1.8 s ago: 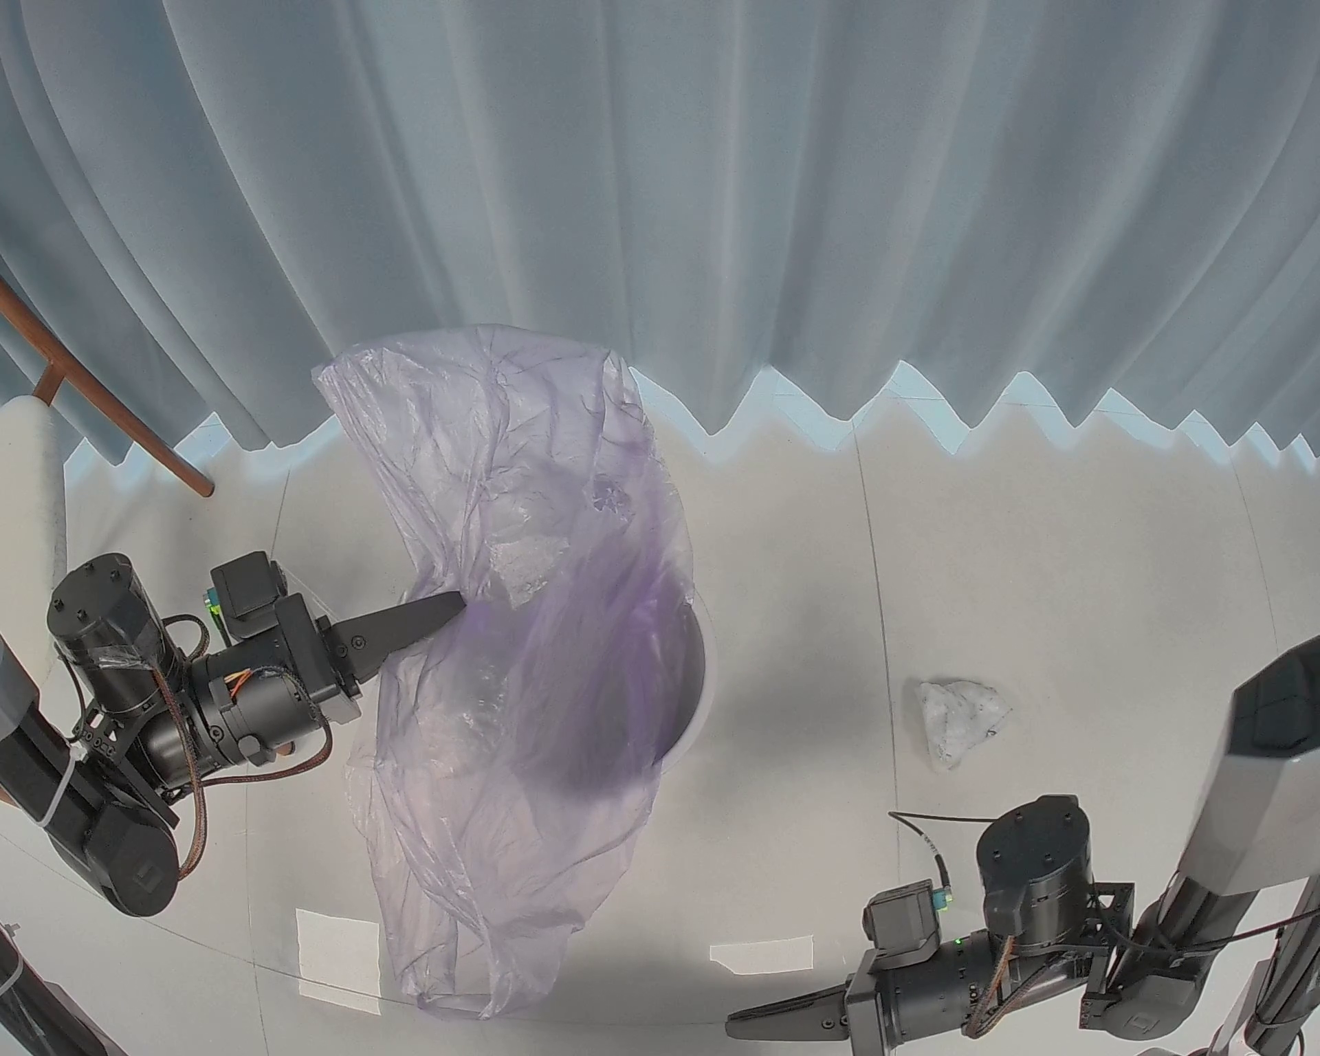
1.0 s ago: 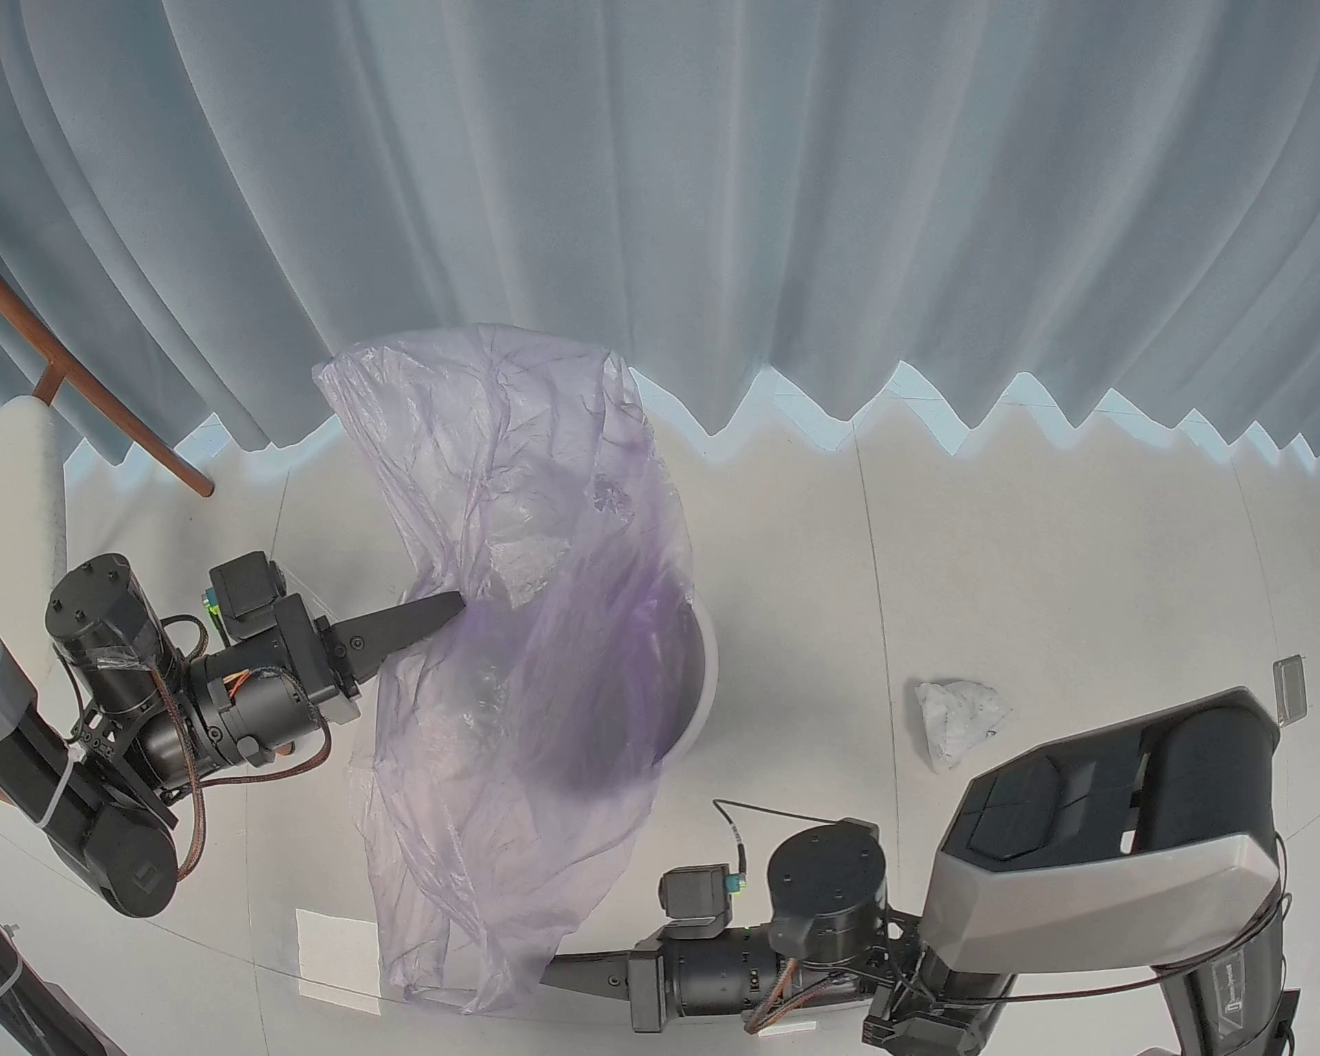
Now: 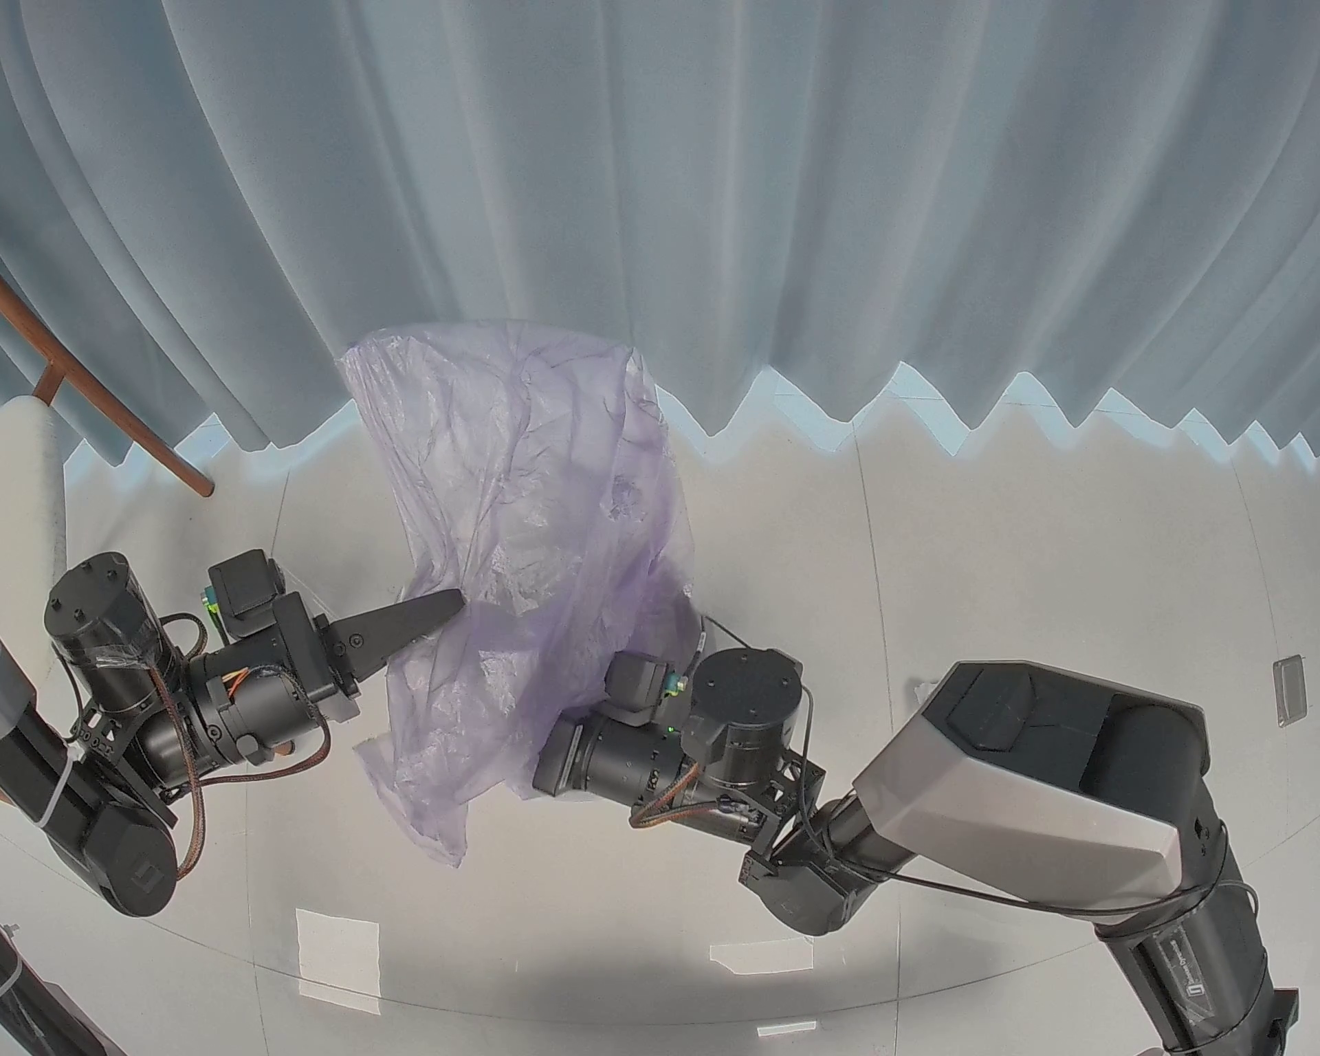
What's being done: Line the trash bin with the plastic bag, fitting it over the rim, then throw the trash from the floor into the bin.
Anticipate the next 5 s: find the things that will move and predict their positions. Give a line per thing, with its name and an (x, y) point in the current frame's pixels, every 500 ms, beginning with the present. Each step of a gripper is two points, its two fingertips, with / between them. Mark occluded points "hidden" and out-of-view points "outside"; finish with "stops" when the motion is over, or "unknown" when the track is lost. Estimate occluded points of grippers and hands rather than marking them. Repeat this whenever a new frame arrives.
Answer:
translucent purple plastic bag: (528, 569) (533, 575) (536, 580) (536, 583) (542, 593) (548, 603) (546, 613) (548, 632) (544, 656) (534, 652) (533, 649)
robot's left gripper: (456, 601)/(456, 599) (456, 601)/(457, 599) (454, 599)/(455, 597) (452, 598)/(453, 596) (455, 603)/(455, 601) (453, 605)/(454, 603) (459, 639)/(460, 636) (463, 661)/(464, 659) (473, 677)/(474, 675) (470, 666)/(470, 663) (467, 637)/(469, 634)
robot's right gripper: (477, 703)/(481, 703) (486, 704)/(490, 704) (509, 884)/(513, 884) (514, 896)/(519, 895) (481, 724)/(486, 724) (545, 756)/(550, 756) (704, 686)/(709, 686) (669, 515)/(673, 516) (591, 618)/(595, 618) (548, 735)/(553, 733) (670, 667)/(675, 667)

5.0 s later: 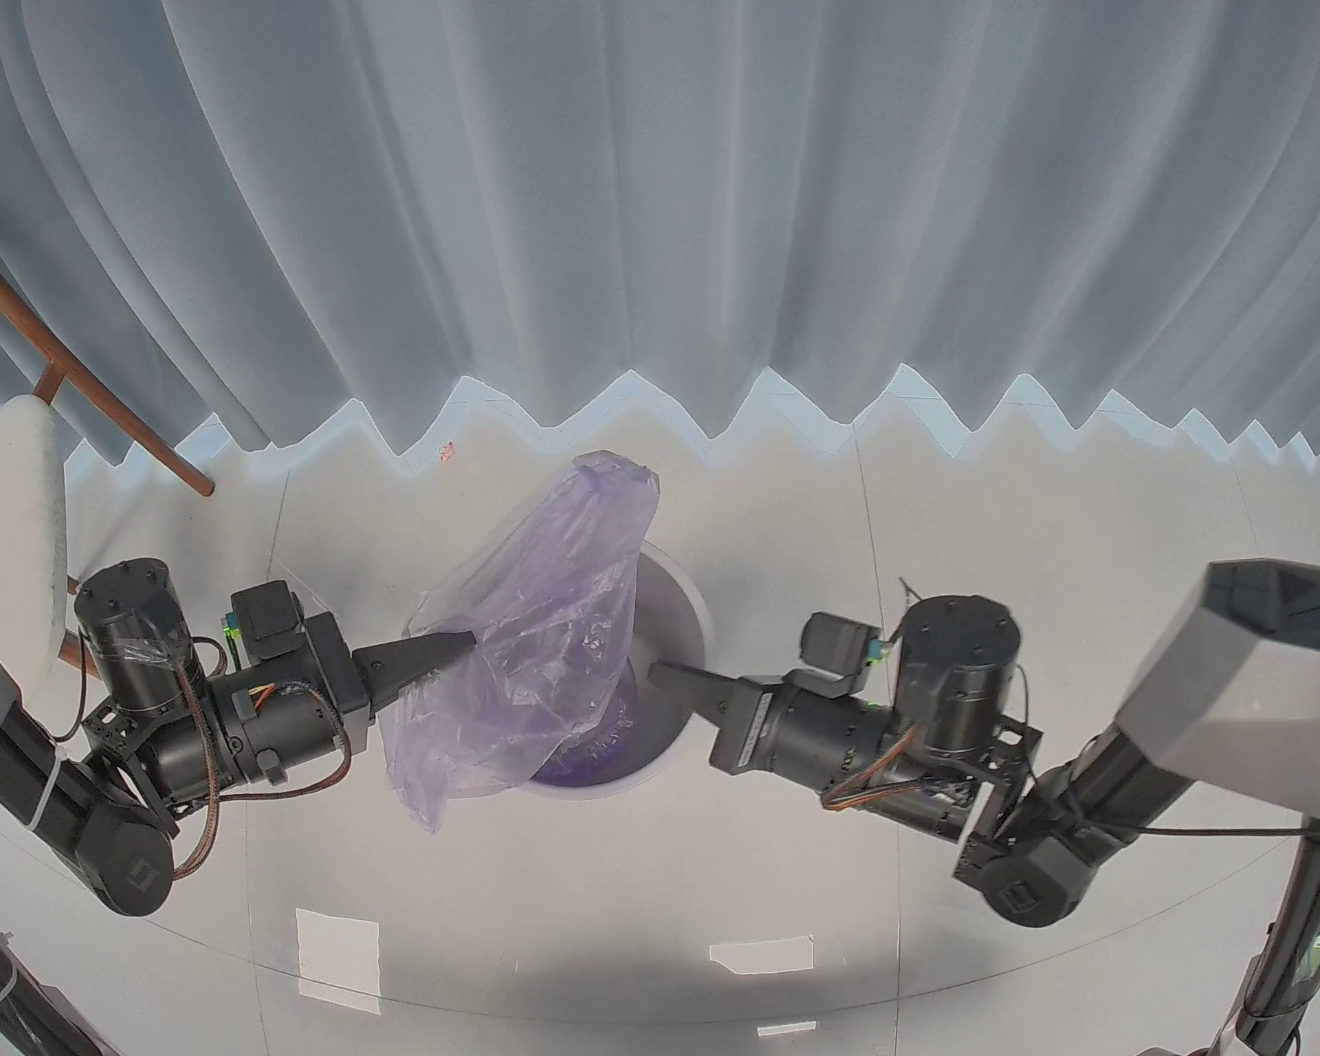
translucent purple plastic bag: (532, 650) (547, 644) (561, 654) (571, 656) (605, 653) (632, 648) (636, 648) (634, 649) (632, 650) (635, 646) (640, 642)
robot's left gripper: (468, 641)/(469, 638) (492, 619)/(495, 616) (504, 645)/(508, 643) (522, 648)/(527, 649) (562, 668)/(567, 669) (602, 683)/(608, 685) (591, 701)/(597, 704) (583, 679)/(589, 681) (579, 667)/(585, 669) (568, 655)/(574, 657) (575, 685)/(581, 687)
robot's right gripper: (660, 673)/(664, 673) (770, 648)/(774, 650) (786, 660)/(790, 662) (712, 672)/(766, 694) (658, 670)/(750, 720) (661, 708)/(759, 751) (719, 651)/(804, 705) (713, 709)/(802, 753) (696, 718)/(787, 760) (719, 681)/(806, 732) (709, 616)/(794, 676)

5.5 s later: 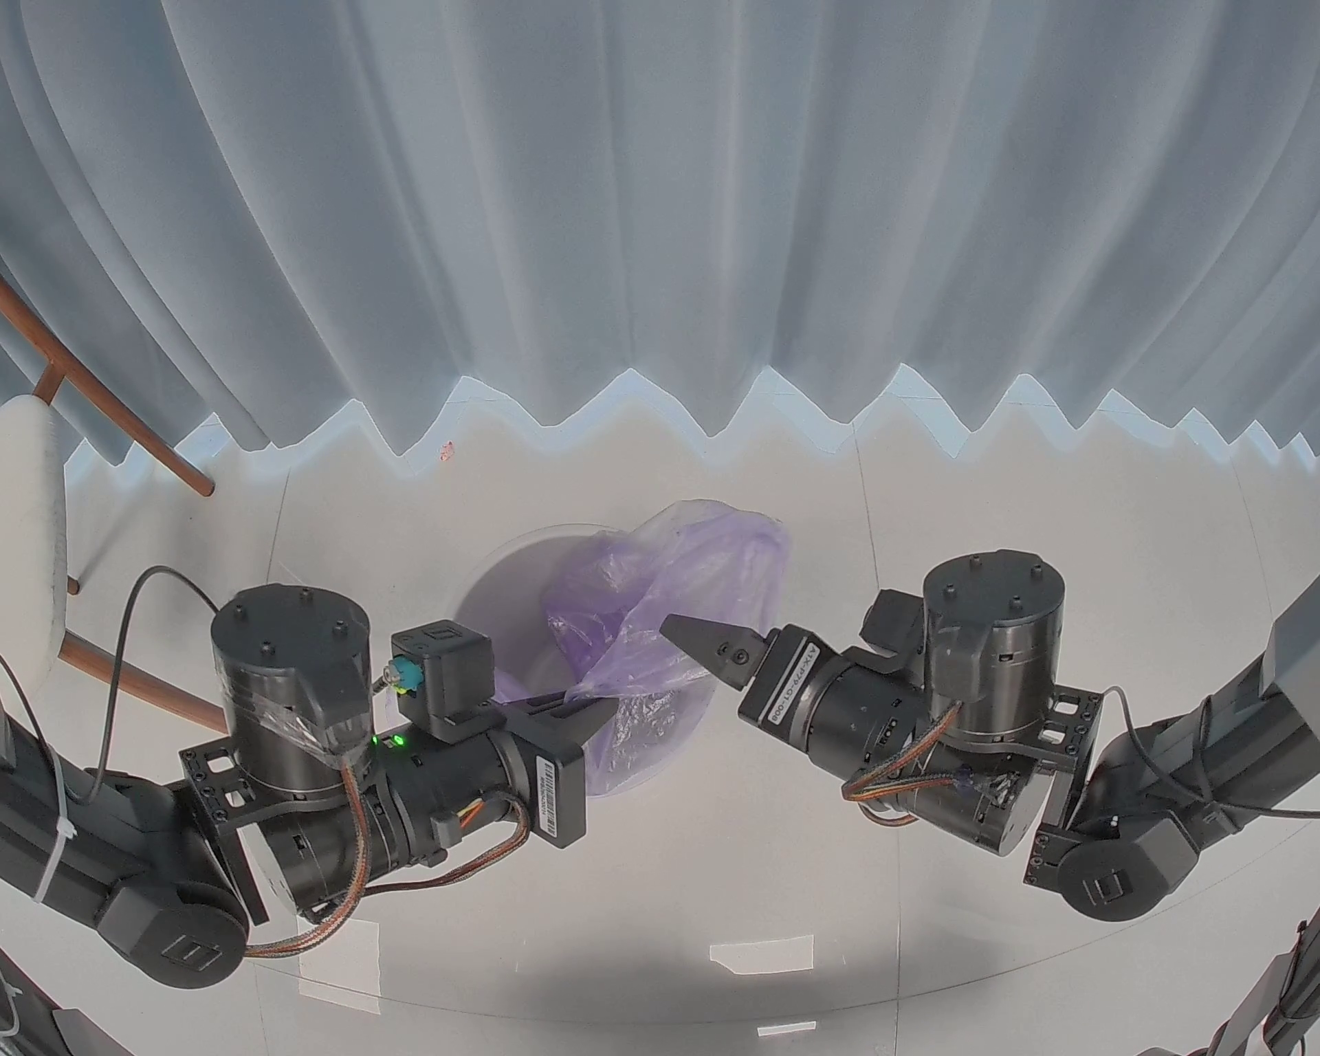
robot's left gripper: (607, 694)/(613, 697) (587, 678)/(593, 680) (585, 679)/(591, 681) (585, 674)/(591, 676) (586, 673)/(592, 675) (586, 665)/(592, 668) (596, 675)/(603, 678) (599, 672)/(606, 675) (596, 671)/(602, 673) (601, 675)/(607, 677) (608, 676)/(614, 679)
robot's right gripper: (673, 630)/(762, 686) (733, 575)/(812, 639) (757, 614)/(836, 672) (760, 633)/(839, 687) (753, 639)/(834, 691) (756, 634)/(837, 688) (706, 617)/(789, 673) (713, 596)/(794, 654) (727, 654)/(803, 699) (751, 624)/(822, 675) (760, 589)/(827, 645)

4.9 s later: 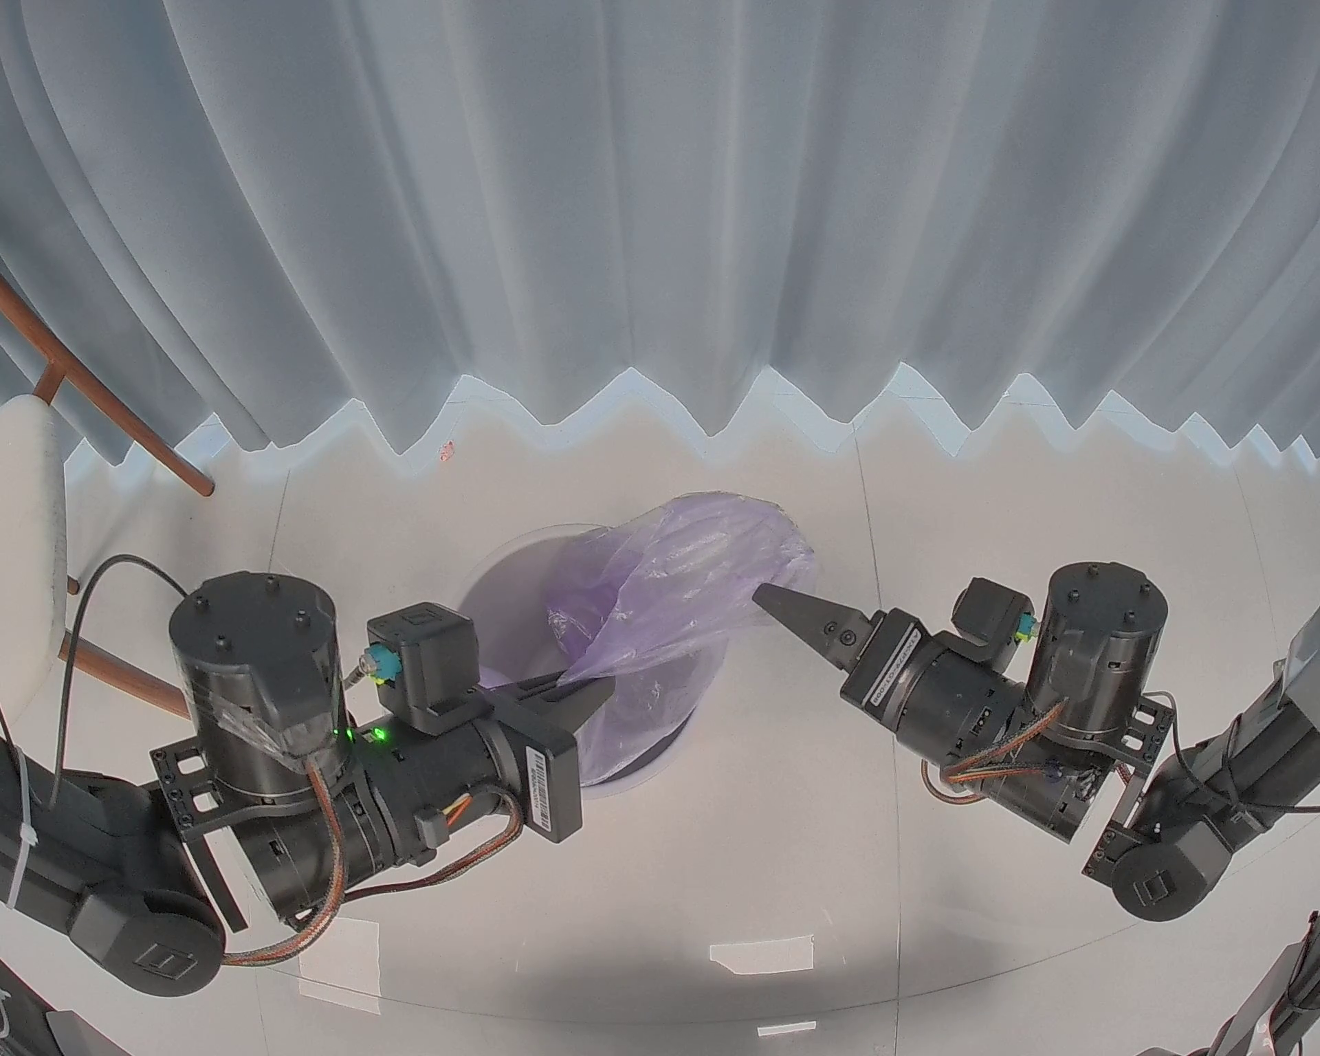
translucent purple plastic bag: (648, 629) (648, 627) (648, 627) (644, 629) (637, 639) (626, 649) (611, 668) (604, 679) (610, 681) stops
robot's left gripper: (603, 674)/(610, 677) (609, 675)/(615, 678) (614, 672)/(621, 675) (617, 672)/(623, 675) (604, 718)/(610, 721) (536, 676)/(634, 707) (384, 699)/(487, 753) (365, 741)/(444, 837) (405, 688)/(480, 778) (451, 730)/(475, 758) (464, 732)/(468, 735)
robot's right gripper: (765, 598)/(832, 653) (736, 597)/(806, 650) (750, 581)/(819, 635) (741, 583)/(786, 617) (721, 599)/(725, 603) (717, 577)/(721, 580) (728, 574)/(732, 577) (738, 562)/(742, 566) (740, 566)/(744, 570) (747, 580)/(751, 583) (755, 585)/(758, 588)

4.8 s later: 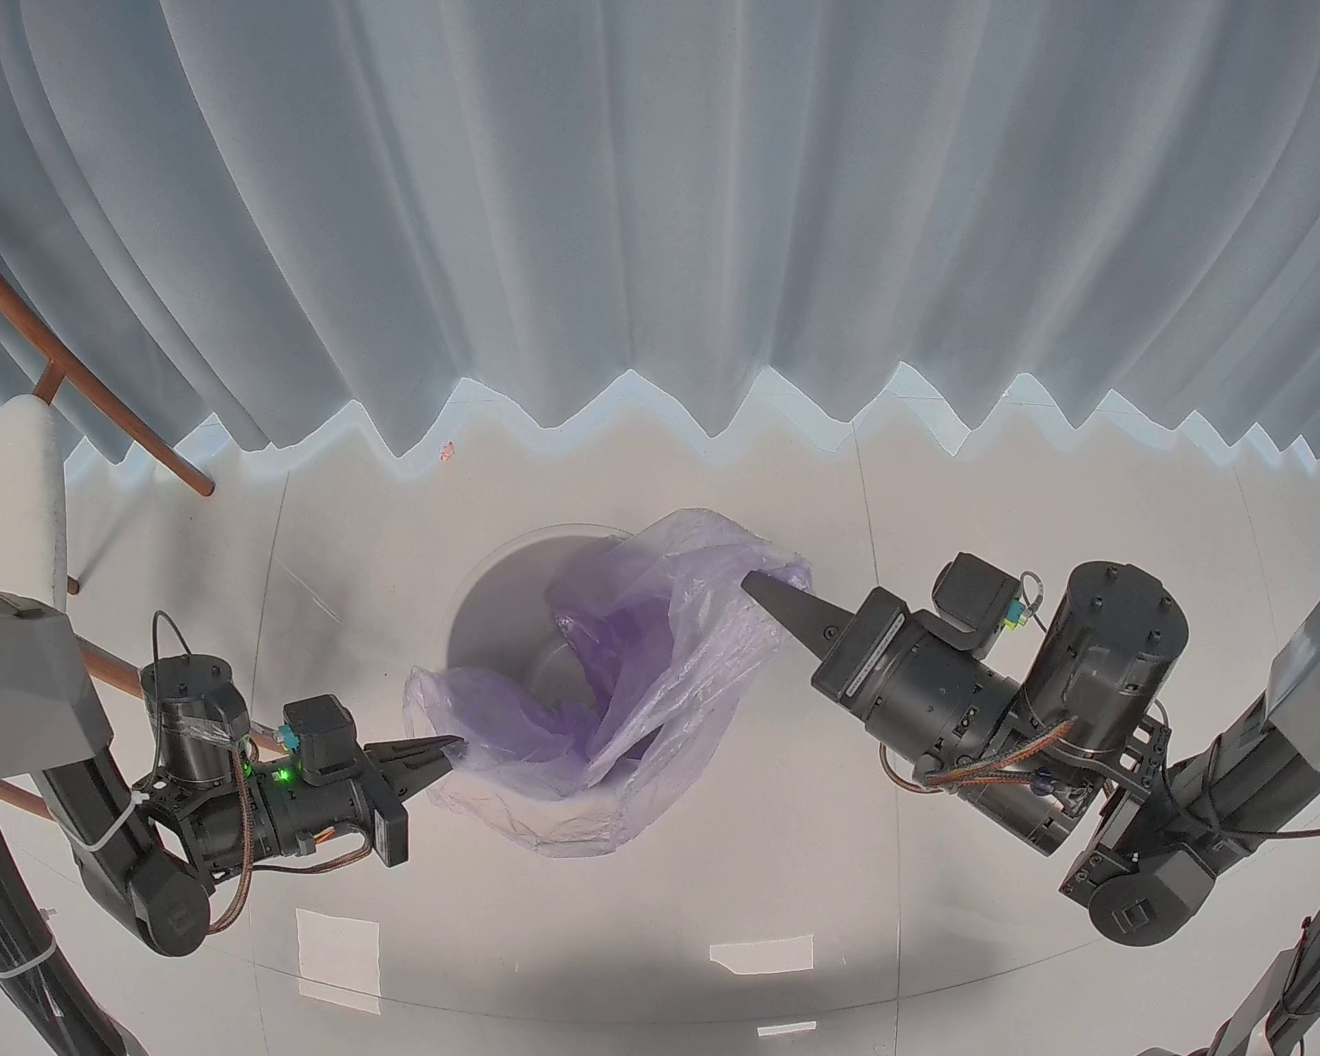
translucent purple plastic bag: (619, 683) (607, 694) (596, 693) (587, 671) (594, 665) (613, 660) (628, 661) (625, 664) (594, 668) (549, 685) (539, 690)
robot's left gripper: (460, 743)/(464, 747) (467, 697)/(471, 699) (507, 649)/(510, 650) (472, 638)/(476, 637) (448, 588)/(452, 586) (450, 591)/(454, 589) (462, 605)/(466, 604) (455, 616)/(459, 615) (378, 670)/(382, 668) (305, 778)/(309, 778) (313, 763)/(318, 763)
robot's right gripper: (755, 586)/(759, 589) (735, 591)/(738, 594) (687, 546)/(690, 550) (670, 457)/(673, 465) (692, 553)/(746, 622) (739, 772)/(819, 777) (662, 721)/(765, 734) (758, 689)/(764, 690) (690, 660)/(696, 661) (545, 783)/(551, 784) (557, 701)/(562, 704)

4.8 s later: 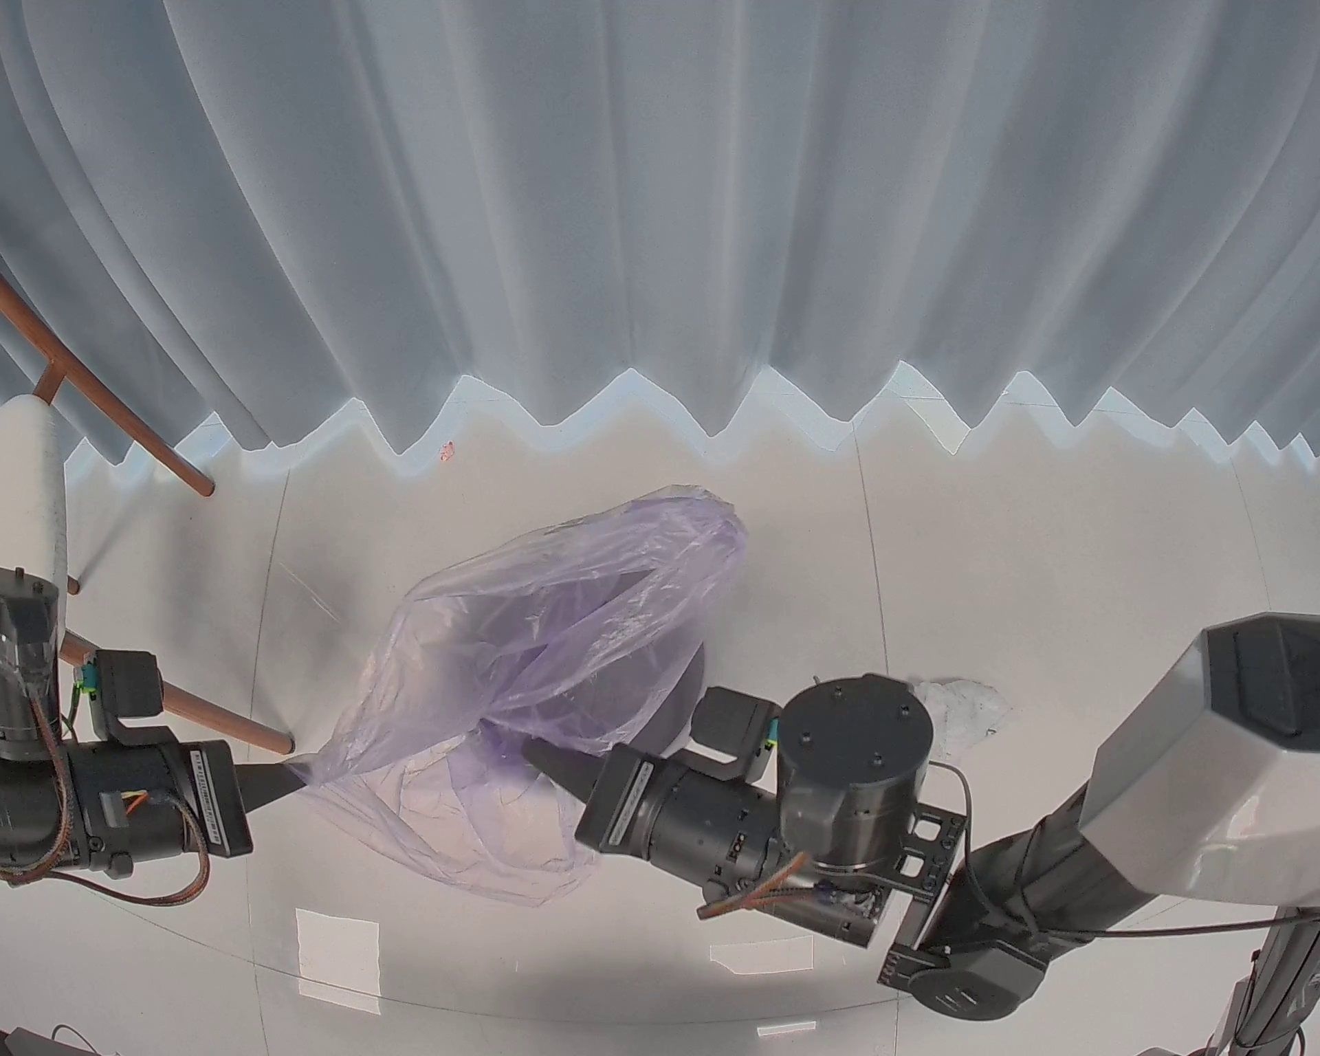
translucent purple plastic bag: (526, 691) (559, 689) (573, 614) (572, 567) (577, 592) (576, 622) (571, 647) (571, 665) (575, 674) (581, 694) (587, 716)
robot's left gripper: (304, 773)/(308, 773) (322, 710)/(327, 708) (376, 588)/(379, 584) (378, 557)/(381, 553) (377, 577)/(380, 573) (386, 566)/(388, 562) (372, 630)/(374, 626) (357, 660)/(360, 656) (353, 658)/(356, 654) (359, 711)/(361, 707) (342, 765)/(344, 761)
robot's right gripper: (532, 750)/(538, 752) (609, 658)/(613, 662) (658, 537)/(661, 541) (695, 470)/(698, 475) (711, 514)/(714, 518) (711, 520)/(714, 524) (722, 588)/(726, 592) (763, 629)/(766, 633) (790, 616)/(793, 620) (803, 663)/(805, 667) (806, 719)/(809, 723)

